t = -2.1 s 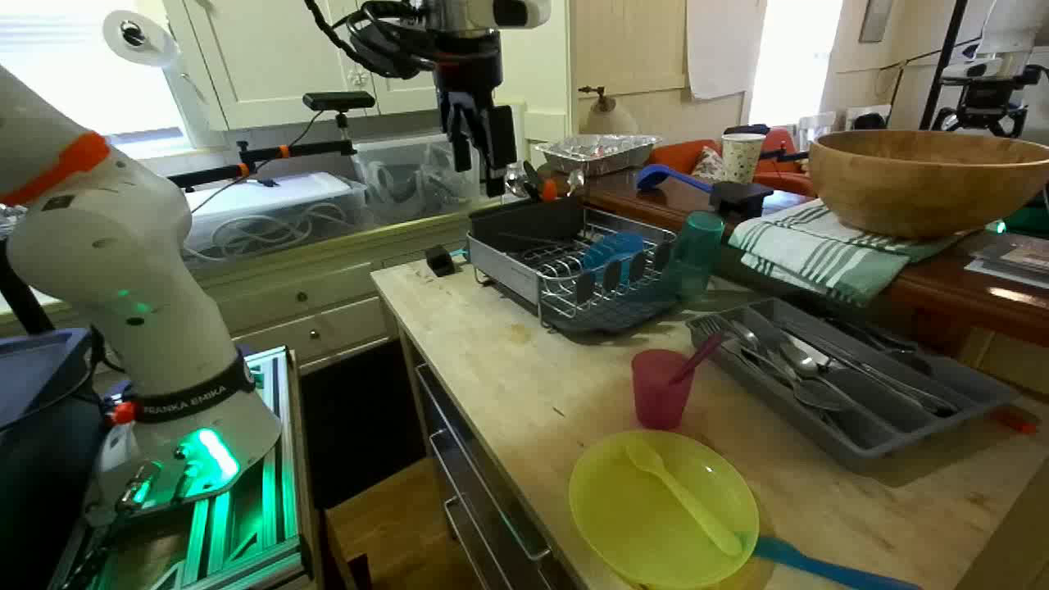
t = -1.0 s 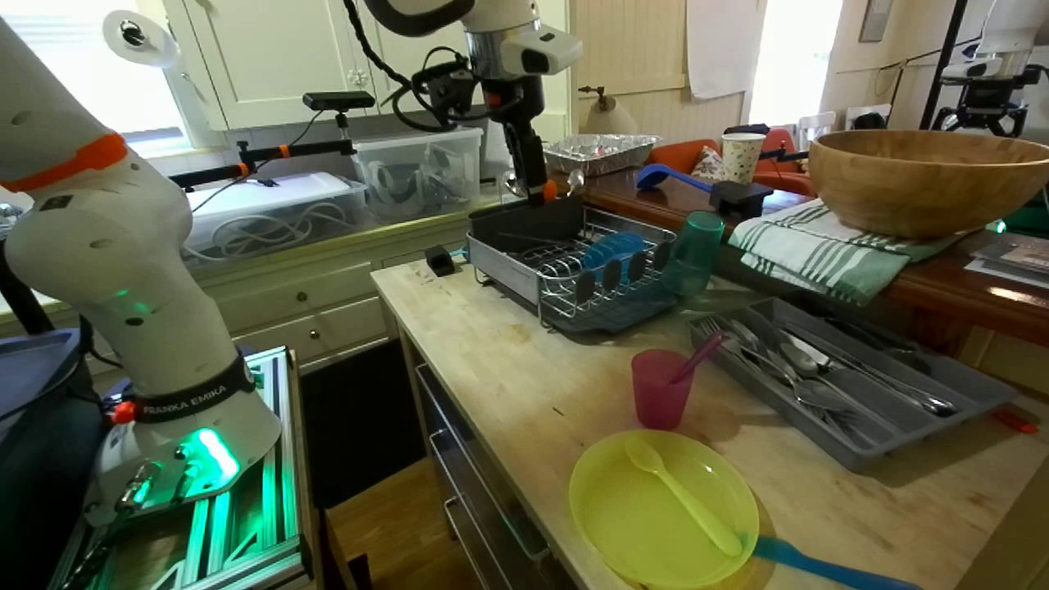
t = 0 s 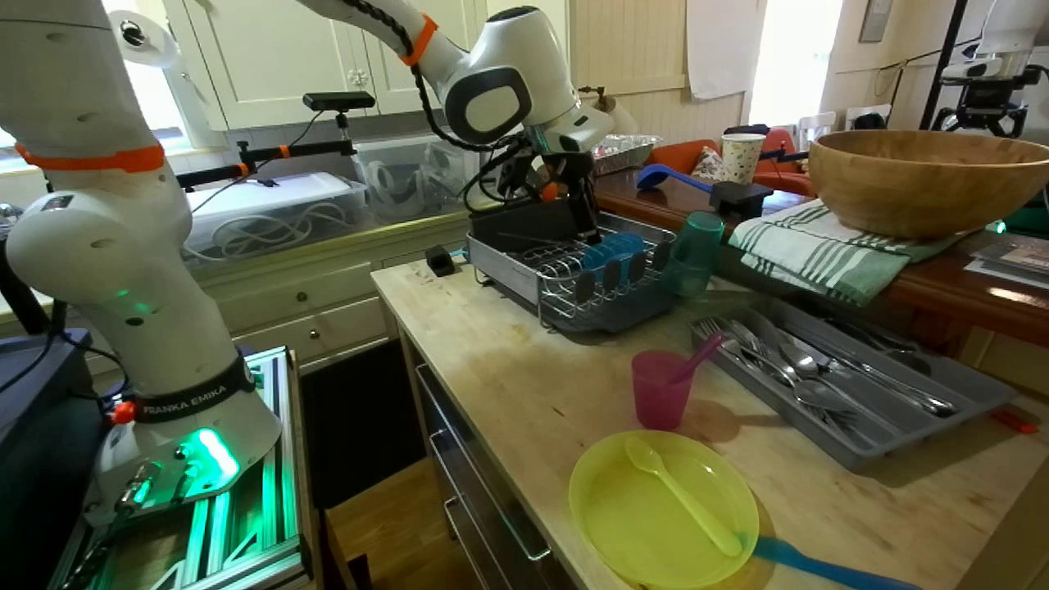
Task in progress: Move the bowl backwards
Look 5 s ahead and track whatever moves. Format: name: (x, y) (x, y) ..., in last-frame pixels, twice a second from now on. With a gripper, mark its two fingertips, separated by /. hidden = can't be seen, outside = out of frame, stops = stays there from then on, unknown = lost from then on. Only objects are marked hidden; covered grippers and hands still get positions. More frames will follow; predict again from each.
blue plastic bowl: (615, 259) (615, 259) (615, 259) (615, 259) (615, 259) (615, 259) (617, 256) (617, 241) (616, 216) (620, 216) (627, 221)
gripper: (596, 242)/(594, 214) (602, 242)/(601, 214) (603, 242)/(602, 213) (610, 242)/(607, 215) (623, 241)/(619, 214) (627, 245)/(624, 221) (629, 239)/(628, 230) (625, 233)/(624, 231) (615, 193)/(615, 191) (620, 189)/(620, 188) (629, 194)/(629, 192)

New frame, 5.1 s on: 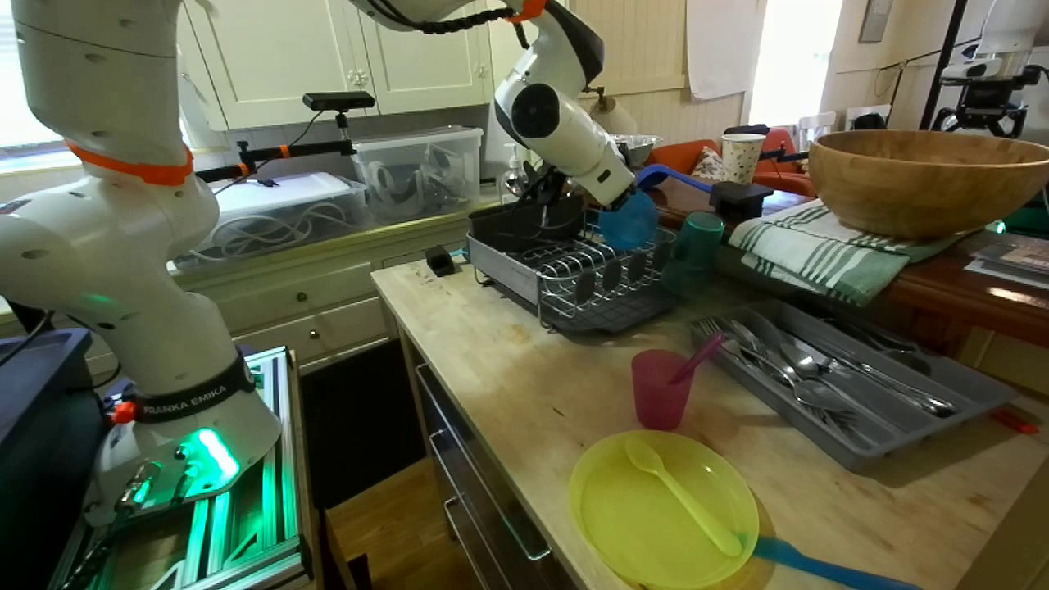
blue plastic bowl: (628, 221) (637, 215) (641, 215) (644, 216) (647, 218) (649, 220) (649, 221) (656, 213) (652, 221) (645, 232) (642, 241)
gripper: (630, 193)/(630, 191) (639, 186)/(639, 184) (640, 184)/(641, 183) (643, 186)/(643, 185) (649, 192)/(649, 191) (649, 192)/(649, 190) (649, 193)/(649, 192) (660, 182)/(660, 180) (647, 187)/(647, 185) (640, 203)/(641, 201) (642, 212)/(643, 210)

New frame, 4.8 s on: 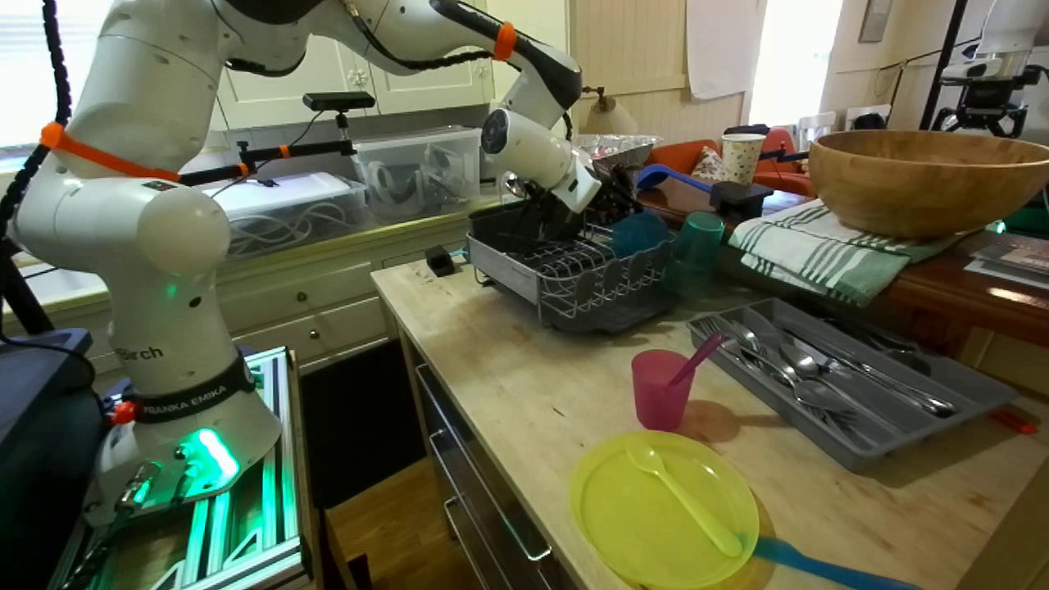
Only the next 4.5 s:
gripper: (639, 210)/(639, 209) (645, 215)/(646, 212) (645, 215)/(651, 188) (641, 201)/(647, 158) (632, 203)/(635, 161) (628, 191)/(624, 151) (613, 199)/(603, 162) (619, 202)/(601, 170) (611, 180)/(584, 154) (602, 176)/(572, 153)

